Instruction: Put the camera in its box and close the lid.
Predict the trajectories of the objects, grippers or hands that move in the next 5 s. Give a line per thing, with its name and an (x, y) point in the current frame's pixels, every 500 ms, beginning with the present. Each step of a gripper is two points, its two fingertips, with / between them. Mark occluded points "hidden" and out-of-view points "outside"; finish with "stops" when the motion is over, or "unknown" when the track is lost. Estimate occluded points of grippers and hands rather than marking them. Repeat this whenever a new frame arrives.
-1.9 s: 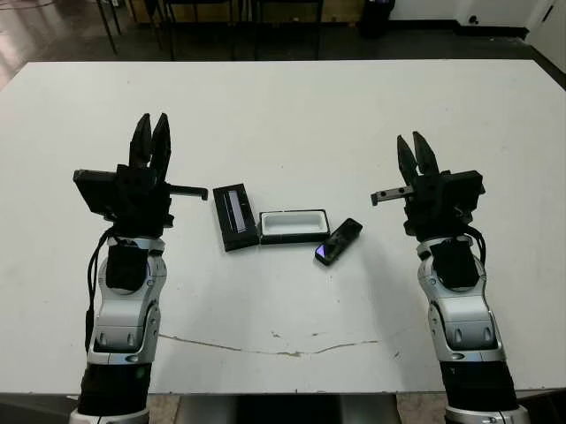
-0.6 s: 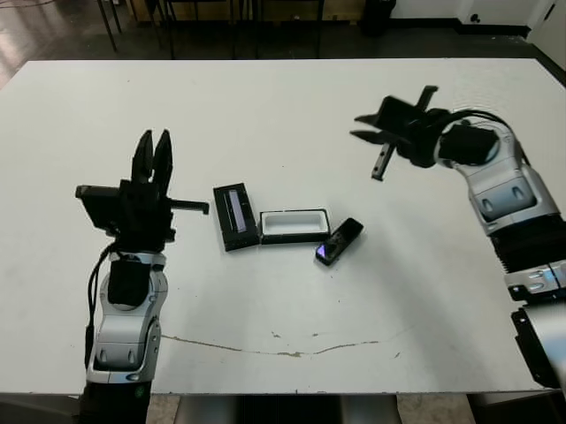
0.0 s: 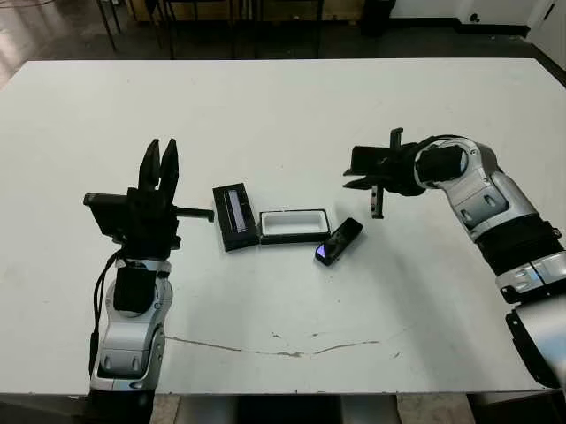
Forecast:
small black camera: (339, 241) (339, 241) (339, 241) (339, 241) (339, 241) (340, 243) (346, 252) (347, 261) (345, 266) stops
left gripper: (157, 139)/(173, 139) (159, 141)/(176, 141) (160, 142)/(177, 141) (162, 142)/(179, 142) (164, 143)/(180, 143) (166, 144)/(182, 144) stops
right gripper: (342, 186)/(343, 174) (348, 216)/(348, 205) (347, 216)/(347, 207) (344, 207)/(344, 196) (338, 213)/(337, 203) (337, 219)/(336, 209) (352, 238)/(351, 228) (366, 258)/(362, 249) (369, 270)/(365, 260) (374, 258)/(373, 246) (401, 201)/(405, 187)

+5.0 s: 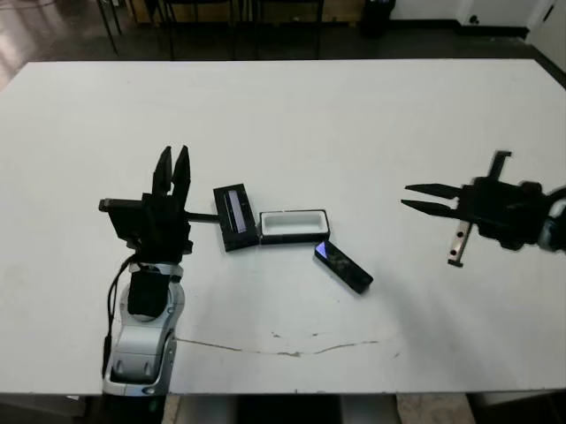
small black camera: (344, 267) (344, 267) (344, 267) (344, 267) (344, 267) (343, 267) (340, 265) (355, 249) (347, 200) (331, 197) (325, 199)
right gripper: (401, 201)/(405, 187) (385, 244)/(404, 222) (351, 275)/(394, 232) (331, 289)/(383, 242) (327, 293)/(375, 253) (335, 293)/(368, 267) (341, 286)/(362, 267) (361, 261)/(377, 244) (361, 203)/(370, 184) (344, 196)/(348, 177) (337, 199)/(340, 180)

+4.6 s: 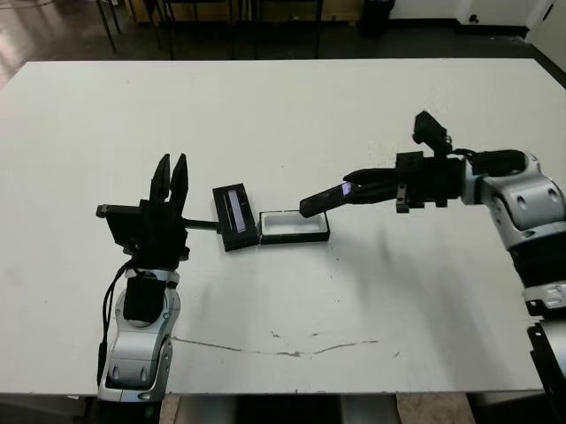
small black camera: (328, 199) (324, 199) (319, 200) (317, 197) (314, 203) (314, 212) (313, 217) (301, 219) (291, 220) stops
right gripper: (341, 198)/(343, 178) (336, 200)/(340, 181) (332, 201)/(336, 183) (329, 200)/(334, 182) (326, 205)/(331, 187) (326, 213)/(329, 195) (325, 219)/(327, 200) (313, 221)/(315, 203) (305, 220)/(307, 198) (315, 214)/(317, 173) (319, 175)/(351, 122)

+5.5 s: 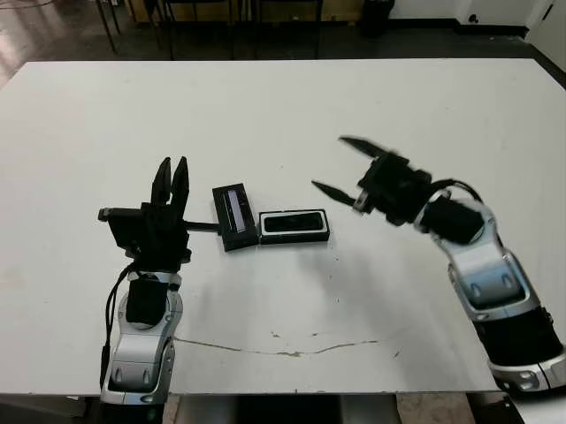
black box lid: (235, 217) (235, 217) (235, 217) (235, 217) (235, 217) (235, 217) (235, 217) (235, 217) (234, 218) (229, 219) (222, 220)
left gripper: (168, 157)/(184, 156) (169, 157)/(185, 156) (169, 157)/(185, 156) (184, 146)/(197, 150) (221, 124)/(227, 137) (246, 160)/(248, 174) (264, 167)/(265, 181) (263, 177)/(263, 190) (265, 185)/(264, 198) (261, 199)/(259, 210) (258, 215)/(254, 227)
right gripper: (311, 181)/(339, 138) (310, 199)/(315, 185) (317, 223)/(318, 210) (341, 180)/(347, 167) (366, 126)/(378, 115) (368, 129)/(380, 119) (363, 140)/(376, 130) (362, 142)/(374, 132) (362, 144)/(373, 134) (362, 146)/(373, 135) (360, 149)/(371, 139)

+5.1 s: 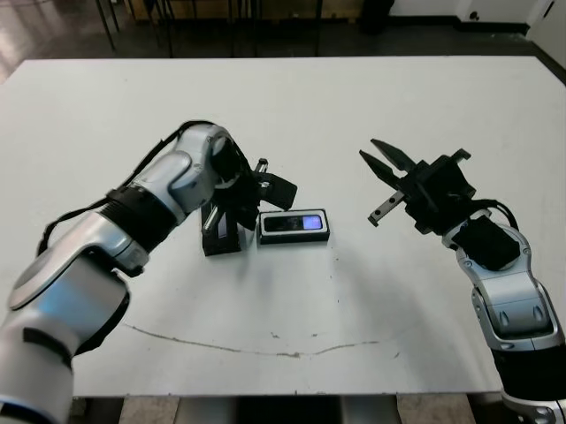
black box lid: (220, 221) (210, 222) (200, 220) stops
left gripper: (257, 218)/(254, 231) (241, 255)/(235, 267) (206, 258)/(201, 270) (198, 248)/(195, 264) (197, 177)/(205, 201) (154, 187)/(206, 225) (150, 192)/(213, 222) (147, 195)/(215, 219) (151, 200)/(217, 225) (149, 205)/(215, 230) (153, 213)/(212, 236)

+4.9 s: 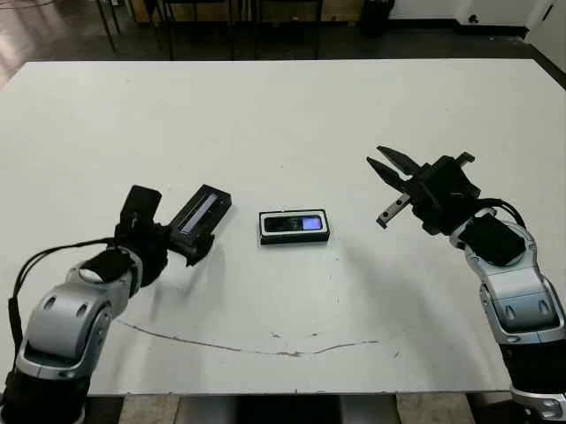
black box lid: (198, 219) (197, 217) (201, 216) (215, 150) (239, 188) (262, 200) (273, 217) (279, 217) (280, 213) (284, 216) (286, 213)
left gripper: (151, 211)/(215, 235) (162, 222)/(203, 242) (172, 224)/(206, 238) (181, 162)/(215, 184) (208, 178)/(223, 213) (231, 189)/(241, 223) (244, 204)/(253, 235) (250, 203)/(260, 236) (251, 199)/(261, 231) (253, 204)/(262, 235) (256, 206)/(264, 237)
right gripper: (367, 157)/(378, 147) (367, 156)/(377, 146) (367, 157)/(378, 147) (380, 151)/(392, 140) (388, 149)/(401, 139) (391, 152)/(402, 142) stops

